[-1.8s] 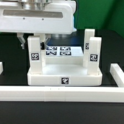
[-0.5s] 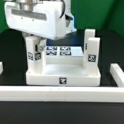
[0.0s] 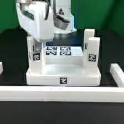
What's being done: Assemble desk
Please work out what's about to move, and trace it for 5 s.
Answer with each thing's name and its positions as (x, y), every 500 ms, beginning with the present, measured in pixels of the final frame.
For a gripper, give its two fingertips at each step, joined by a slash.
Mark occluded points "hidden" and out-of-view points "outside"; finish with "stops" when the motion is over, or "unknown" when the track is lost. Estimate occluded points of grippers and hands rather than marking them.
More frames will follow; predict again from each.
white desk top: (64, 71) (64, 71) (64, 71) (64, 71) (64, 71) (64, 71) (63, 71) (64, 73) (66, 74) stops
white desk leg: (93, 57) (93, 56) (93, 56) (93, 56) (93, 56) (93, 56) (92, 57) (92, 59) (92, 64) (92, 64) (93, 63)
white desk leg: (88, 49) (88, 48) (88, 48) (88, 48) (88, 48) (88, 48) (87, 48) (91, 51) (98, 54) (98, 54) (97, 53)
white desk leg: (40, 48) (39, 48) (39, 48) (39, 48) (39, 48) (39, 48) (39, 48) (42, 48) (49, 48) (49, 48) (47, 49)
gripper: (34, 49)/(37, 52) (35, 49)/(36, 52) (32, 47)/(40, 54) (27, 48)/(44, 53) (25, 50)/(47, 52) (23, 50)/(47, 51) (25, 51)/(43, 50) (29, 50)/(40, 51) (31, 50)/(40, 52) (32, 50)/(38, 52) (34, 50)/(36, 53)

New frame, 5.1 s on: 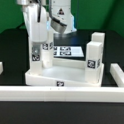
white desk leg: (35, 56) (35, 56) (35, 56) (35, 56) (35, 56) (35, 56) (36, 56) (36, 55) (37, 55) (38, 54) (40, 53)
white desk top: (66, 74) (66, 74) (66, 74) (66, 74) (66, 74) (66, 74) (66, 74) (67, 74) (69, 73) (70, 73) (72, 73)
white desk leg: (97, 53) (97, 53) (97, 53) (97, 53) (97, 53) (97, 53) (97, 53) (99, 54) (100, 54) (102, 54) (104, 54)
white desk leg: (47, 49) (47, 49) (47, 49) (47, 49) (47, 49) (47, 49) (47, 49) (50, 48) (52, 47) (54, 47) (56, 47)
gripper: (35, 50)/(36, 53) (35, 49)/(38, 55) (32, 48)/(43, 55) (28, 49)/(48, 54) (25, 50)/(48, 52) (25, 50)/(46, 51) (30, 50)/(41, 51) (30, 49)/(40, 51) (32, 49)/(41, 51) (35, 47)/(42, 50) (35, 46)/(44, 50)

